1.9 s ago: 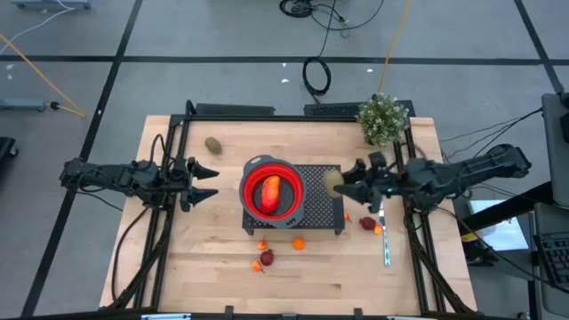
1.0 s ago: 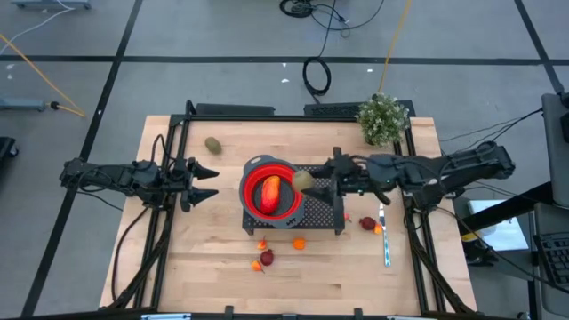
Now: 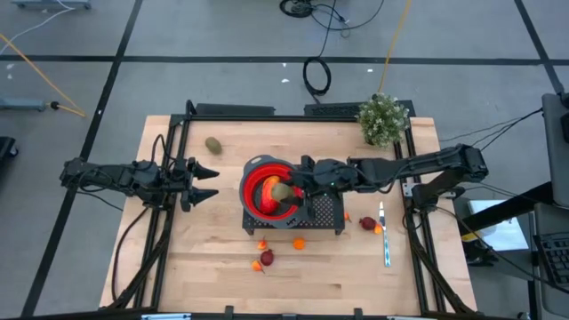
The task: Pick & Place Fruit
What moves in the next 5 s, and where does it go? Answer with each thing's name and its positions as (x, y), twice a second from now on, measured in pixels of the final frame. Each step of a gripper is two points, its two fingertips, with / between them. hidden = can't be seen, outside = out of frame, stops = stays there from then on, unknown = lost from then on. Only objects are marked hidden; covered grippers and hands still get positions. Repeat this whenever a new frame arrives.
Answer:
brown kiwi: (282, 193) (284, 192) (283, 198) (281, 205) stops
robot's left gripper: (220, 175)/(219, 192) (220, 175)/(219, 192) (220, 175)/(219, 192) (220, 174)/(218, 191) (220, 174)/(218, 191) (220, 174)/(218, 191) (218, 163)/(218, 180) (212, 152)/(217, 166) (206, 142)/(214, 155) (201, 138)/(211, 149) (203, 129)/(219, 142)
robot's right gripper: (281, 199)/(282, 186) (284, 199)/(284, 185) (284, 200)/(284, 184) (287, 204)/(287, 189) (299, 198)/(299, 198) (316, 194)/(316, 193) (335, 193)/(335, 193) (355, 192)/(355, 192) (364, 178)/(364, 178) stops

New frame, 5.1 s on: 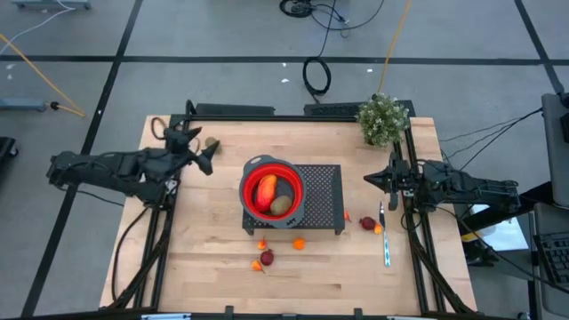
robot's left gripper: (204, 128)/(221, 141) (208, 125)/(225, 136) (209, 130)/(226, 135) (209, 135)/(226, 134) (202, 138)/(219, 133) (201, 141)/(219, 137) (201, 145)/(218, 139) (202, 145)/(219, 139) (204, 150)/(221, 143) (206, 147)/(220, 141) (209, 146)/(217, 142)

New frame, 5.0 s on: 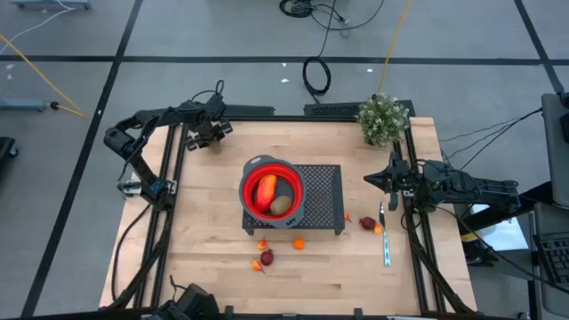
brown kiwi: (213, 145) (212, 138) (210, 131) (214, 125) (227, 126) (243, 133) (250, 151) (259, 162) (270, 165) (280, 172) (287, 178)
robot's left gripper: (209, 146)/(217, 142) (208, 143)/(217, 140) (205, 130)/(214, 125) (206, 121)/(214, 116) (229, 119)/(235, 115) (248, 124)/(253, 124) (259, 142)/(262, 148) (262, 153)/(264, 161) (275, 156)/(280, 164) (289, 164)/(294, 172) (289, 174)/(293, 183)

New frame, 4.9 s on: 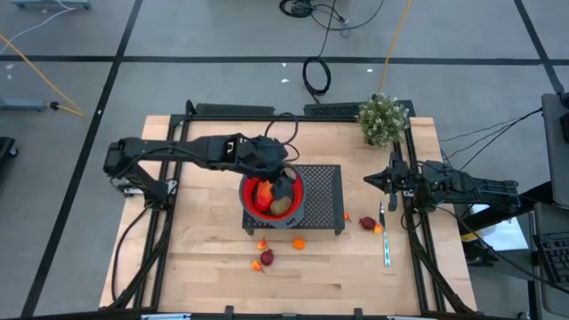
robot's left gripper: (289, 172)/(295, 181) (289, 178)/(290, 190) (293, 180)/(294, 192) (293, 180)/(295, 192) (295, 180)/(297, 192) (296, 180)/(297, 193) (294, 179)/(296, 192) (294, 176)/(296, 194) (282, 163)/(288, 182) (271, 178)/(278, 196) (261, 187)/(268, 205)

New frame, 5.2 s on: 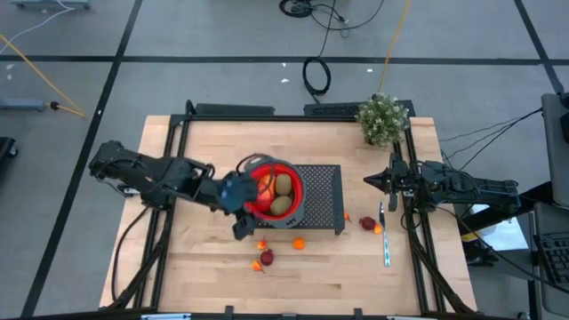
robot's left gripper: (258, 201)/(263, 220) (243, 233)/(248, 253) (234, 246)/(244, 261) (245, 270)/(260, 275) (254, 273)/(271, 274) (262, 267)/(280, 268) (260, 259)/(278, 263) stops

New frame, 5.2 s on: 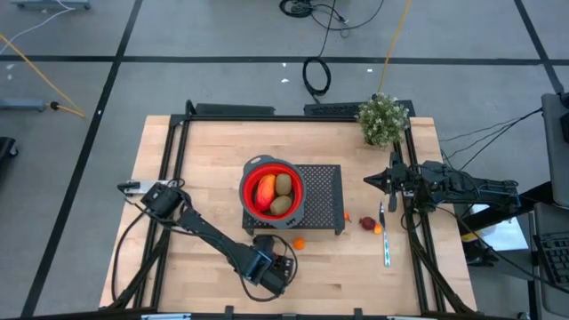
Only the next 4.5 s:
dark red pomegranate: hidden hidden hidden hidden (293, 266) (320, 278) (325, 285) (325, 280) (327, 257) (329, 239)
robot's left gripper: (262, 257)/(280, 261) (264, 257)/(279, 260) (265, 257)/(277, 260) (268, 264)/(280, 267) (296, 266)/(304, 274) (325, 277)/(328, 291) (331, 282)/(328, 302) (330, 269)/(329, 286) (331, 238)/(331, 242) (331, 237)/(335, 246)

